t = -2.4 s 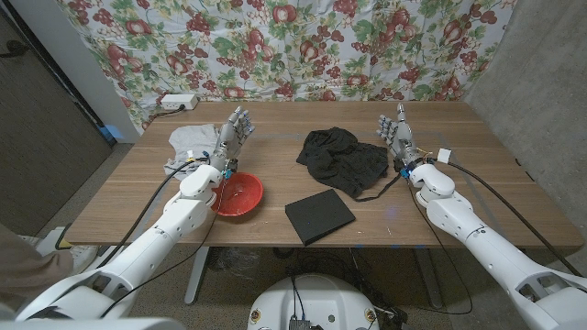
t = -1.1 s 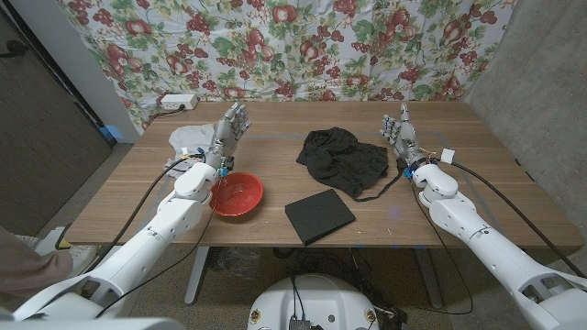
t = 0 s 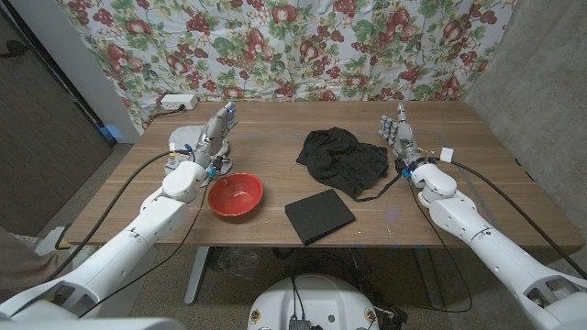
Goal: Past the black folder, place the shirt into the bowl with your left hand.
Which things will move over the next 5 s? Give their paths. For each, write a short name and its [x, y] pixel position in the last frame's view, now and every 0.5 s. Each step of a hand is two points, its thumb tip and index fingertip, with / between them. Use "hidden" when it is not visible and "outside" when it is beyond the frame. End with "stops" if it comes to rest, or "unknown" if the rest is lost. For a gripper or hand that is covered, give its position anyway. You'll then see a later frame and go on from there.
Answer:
left robot hand: [230, 104]/[234, 106] [232, 105]/[232, 105] [234, 105]/[230, 104] [235, 107]/[229, 104] [236, 107]/[228, 104] [236, 108]/[228, 104] [235, 108]/[226, 103] [233, 109]/[223, 101] [233, 111]/[222, 101] stops

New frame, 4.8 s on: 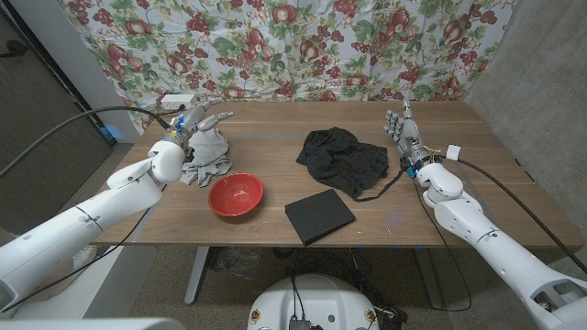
left robot hand: [233, 114]/[221, 101] [232, 118]/[220, 105] [230, 122]/[220, 105] [230, 125]/[220, 108] [228, 129]/[219, 110] [227, 130]/[218, 110] [225, 132]/[216, 112] [224, 133]/[214, 112] stops

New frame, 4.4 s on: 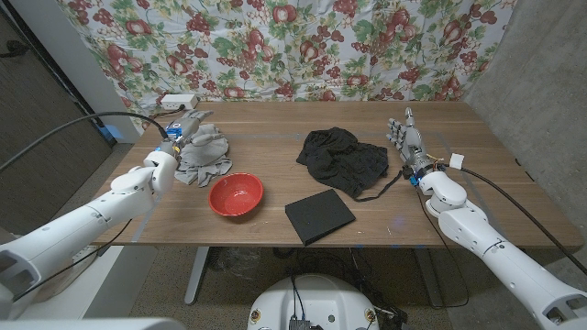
left robot hand: [221, 136]/[213, 112] [221, 136]/[213, 113] [221, 136]/[213, 114] [221, 138]/[214, 116] [222, 140]/[214, 117] [222, 141]/[214, 119] [221, 144]/[213, 123] [220, 147]/[213, 127] [218, 149]/[211, 131] [216, 151]/[209, 134] [214, 152]/[209, 135]
right robot hand: [408, 108]/[391, 120] [407, 108]/[389, 120] [405, 107]/[388, 119] [404, 106]/[387, 119] [403, 105]/[386, 118] [403, 105]/[385, 118] [403, 105]/[385, 118] [401, 105]/[384, 117] stops

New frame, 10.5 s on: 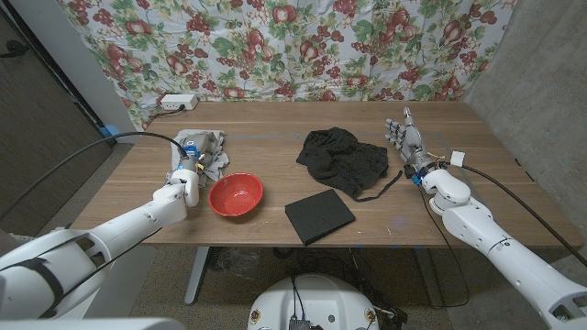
light grey shirt: [199, 155] [199, 154] [199, 152] [200, 149] [202, 146] [205, 142] [207, 138] [210, 133] [214, 128] [219, 123] [222, 121]
left robot hand: [210, 150]/[214, 142] [210, 149]/[213, 140] [210, 144]/[213, 136] [210, 140]/[214, 131] [212, 137]/[217, 127] [215, 133]/[219, 123] [216, 128]/[221, 118] [219, 124]/[224, 114] [223, 119]/[228, 109] [226, 116]/[232, 105] [230, 113]/[237, 102]

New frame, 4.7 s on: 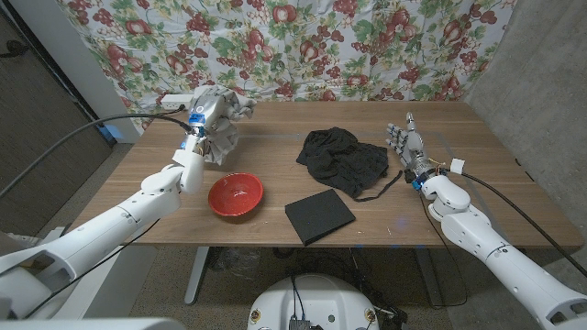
light grey shirt: [220, 122] [224, 120] [227, 118] [229, 115] [234, 113] [240, 117] [245, 119] [249, 122] [250, 126] [254, 131] [256, 134]
left robot hand: [227, 115]/[234, 104] [231, 113]/[238, 102] [234, 112]/[241, 100] [236, 110]/[244, 98] [240, 108]/[249, 95] [248, 113]/[256, 100] [252, 115]/[260, 103] [255, 118]/[265, 107] [256, 122]/[267, 111] [260, 126]/[271, 116] [261, 129]/[272, 119]

